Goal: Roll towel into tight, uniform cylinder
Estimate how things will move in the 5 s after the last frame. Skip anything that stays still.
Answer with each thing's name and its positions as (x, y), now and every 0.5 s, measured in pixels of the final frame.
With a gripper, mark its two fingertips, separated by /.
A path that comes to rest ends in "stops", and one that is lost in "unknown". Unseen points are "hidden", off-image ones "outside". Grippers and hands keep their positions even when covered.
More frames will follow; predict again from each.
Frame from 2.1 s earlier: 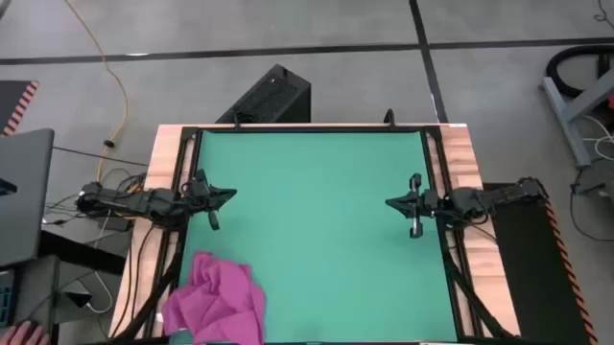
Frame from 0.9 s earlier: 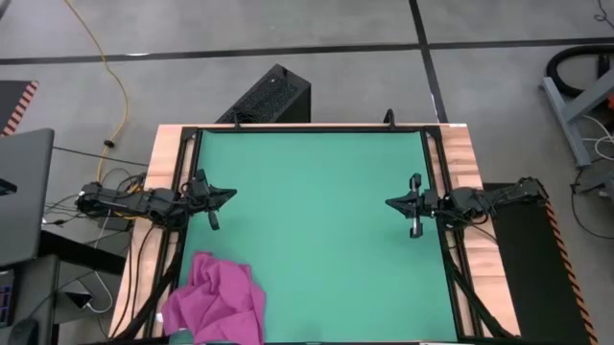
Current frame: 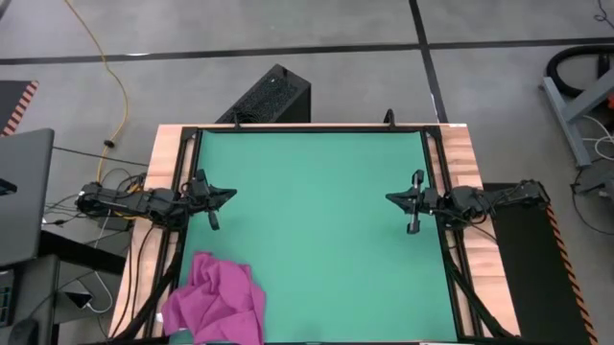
magenta towel: (216, 301) (216, 301) (216, 301) (216, 301) (216, 301) (216, 301) (216, 301) (216, 301) (253, 253) (265, 245) (266, 245)
robot's left gripper: (237, 191)/(237, 191) (238, 196)/(238, 196) (236, 190)/(236, 190) (234, 198)/(234, 198) (237, 205)/(235, 209) (245, 201)/(245, 206) (239, 207)/(239, 212) (238, 209)/(237, 214) (238, 209)/(237, 214) (237, 219)/(236, 225) (246, 217)/(246, 226)
robot's right gripper: (384, 198)/(384, 195) (384, 198)/(384, 196) (384, 195)/(384, 194) (387, 194)/(388, 190) (332, 220)/(333, 203) (266, 256)/(268, 240) (237, 271)/(240, 257) (235, 276)/(237, 269) (266, 223)/(267, 222) (307, 267)/(309, 259) (295, 248)/(303, 236)

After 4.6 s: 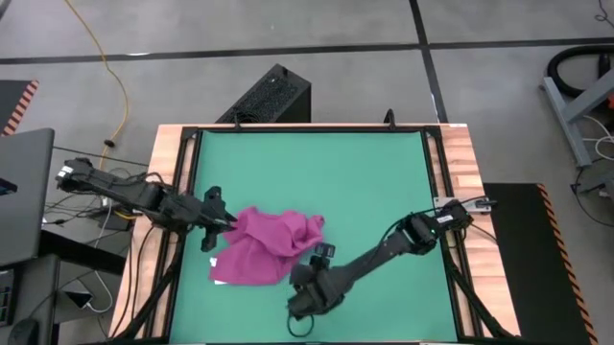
magenta towel: (266, 245) (266, 245) (266, 245) (266, 246) (266, 249) (266, 252) (267, 255) (274, 260) (282, 264) (286, 259) (283, 250)
robot's left gripper: (238, 221)/(238, 228) (246, 217)/(246, 226) (244, 219)/(243, 227) (243, 219)/(243, 227) (244, 217)/(244, 226) (252, 219)/(249, 231) (263, 214)/(258, 231) (275, 223)/(270, 239) (273, 221)/(269, 235) (274, 210)/(274, 210) (242, 246)/(242, 246)
robot's right gripper: (311, 271)/(314, 260) (286, 249)/(294, 237) (284, 236)/(291, 225) (293, 232)/(297, 225) (288, 218)/(288, 218) (299, 213)/(299, 213) (303, 264)/(303, 264) (327, 325)/(327, 325) (336, 327)/(336, 327) (333, 310)/(333, 310) (328, 283)/(328, 283)

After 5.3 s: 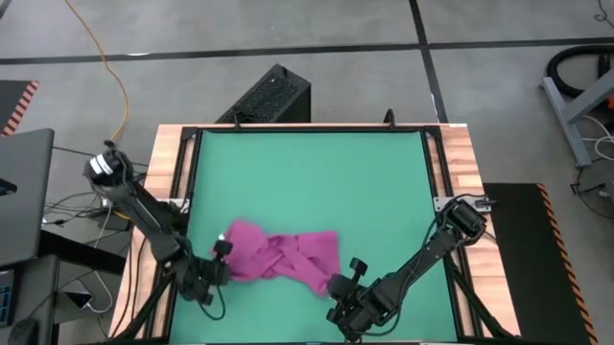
magenta towel: (279, 255) (275, 263) (275, 263) (275, 263) (271, 259) (270, 250) (272, 231) (271, 199) (279, 183) (292, 181) (305, 179)
robot's left gripper: (237, 279)/(237, 279) (225, 285)/(220, 294) (231, 268)/(228, 280) (232, 274)/(229, 284) (227, 274)/(227, 274) (215, 236)/(215, 236) (216, 202)/(216, 202) (210, 160)/(210, 160) (204, 141)/(204, 141) (232, 144)/(232, 144) (244, 143)/(244, 143)
robot's right gripper: (328, 282)/(328, 282) (327, 281)/(327, 281) (327, 282)/(327, 282) (327, 282)/(327, 282) (316, 267)/(316, 267) (318, 226)/(318, 226) (321, 187)/(321, 187) (333, 151)/(333, 151) (338, 136)/(338, 136) (353, 124)/(354, 124) (367, 132)/(367, 132)

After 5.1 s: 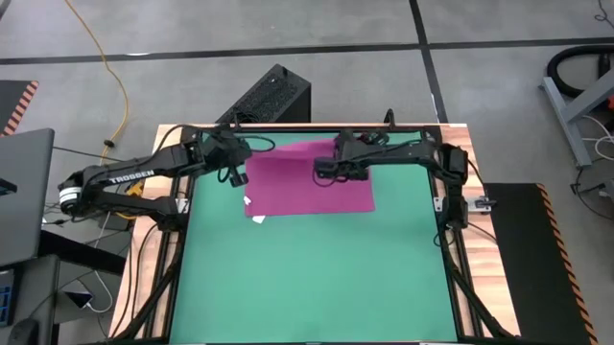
robot's left gripper: (247, 150)/(247, 150) (245, 183)/(245, 183) (247, 196)/(247, 196) (251, 197)/(251, 197) (251, 198)/(251, 198) (253, 197)/(253, 197) (253, 197)/(253, 197) (250, 197)/(250, 197) (257, 161)/(257, 161) (253, 135)/(253, 135) (248, 140)/(248, 140)
robot's right gripper: (366, 136)/(366, 136) (366, 165)/(366, 165) (362, 180)/(363, 178) (347, 202)/(351, 191) (350, 204)/(354, 194) (347, 203)/(350, 193) (347, 200)/(349, 196) (348, 194)/(348, 194) (359, 151)/(359, 151) (367, 122)/(367, 122) (362, 143)/(363, 143)

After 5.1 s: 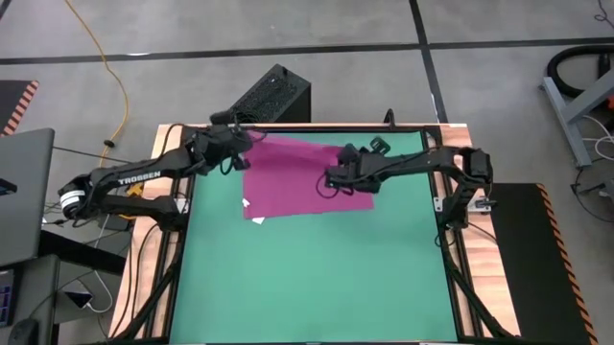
robot's left gripper: (246, 130)/(246, 130) (248, 138)/(248, 138) (248, 142)/(248, 142) (250, 144)/(250, 144) (250, 144)/(250, 144) (250, 143)/(250, 143) (251, 143)/(251, 143) (248, 146)/(248, 146) (251, 164)/(251, 164) (250, 181)/(250, 181) (246, 187)/(246, 187)
robot's right gripper: (363, 147)/(363, 147) (353, 159)/(354, 158) (338, 166)/(342, 158) (337, 170)/(340, 163) (336, 162)/(336, 161) (348, 138)/(348, 138) (356, 116)/(356, 116) (358, 118)/(358, 118) (361, 138)/(361, 138) (366, 143)/(366, 143) (368, 160)/(368, 160)

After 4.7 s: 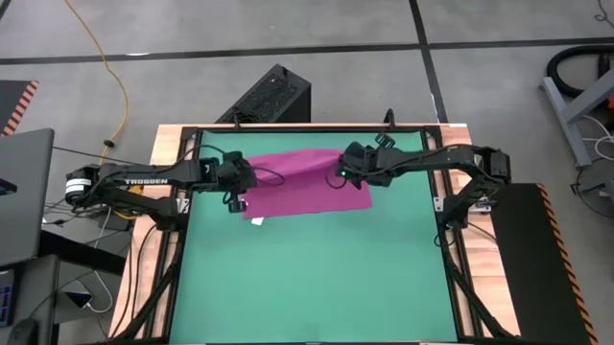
robot's left gripper: (250, 182)/(250, 182) (245, 190)/(245, 190) (253, 201)/(253, 201) (253, 205)/(253, 209) (252, 202)/(251, 210) (252, 204)/(252, 210) (250, 206)/(250, 208) (250, 203)/(250, 203) stops
robot's right gripper: (366, 149)/(366, 149) (368, 164)/(368, 164) (363, 172)/(363, 172) (363, 174)/(363, 174) (363, 175)/(363, 175) (363, 175)/(363, 175) stops

